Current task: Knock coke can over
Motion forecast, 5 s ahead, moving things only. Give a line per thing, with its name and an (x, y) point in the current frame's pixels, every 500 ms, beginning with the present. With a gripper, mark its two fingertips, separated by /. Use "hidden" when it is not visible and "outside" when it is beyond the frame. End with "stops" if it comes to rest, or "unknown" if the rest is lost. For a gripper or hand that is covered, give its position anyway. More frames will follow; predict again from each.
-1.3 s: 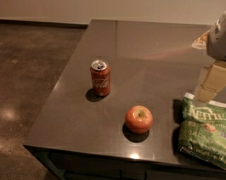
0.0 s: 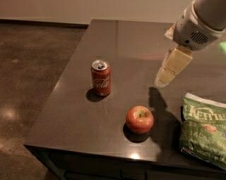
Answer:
red coke can: (101, 78) (101, 78) (101, 78) (101, 78) (101, 78) (101, 78) (101, 76) (110, 66) (121, 59) (130, 60) (136, 62)
robot gripper: (159, 85)/(166, 35) (138, 84)/(149, 39) (116, 82)/(132, 42) (106, 86)/(121, 47) (96, 91)/(109, 52) (92, 84)/(102, 61) (91, 78)/(99, 62) (100, 68)/(107, 52) (112, 61)/(116, 46) (120, 62)/(123, 47) (126, 64)/(128, 49)

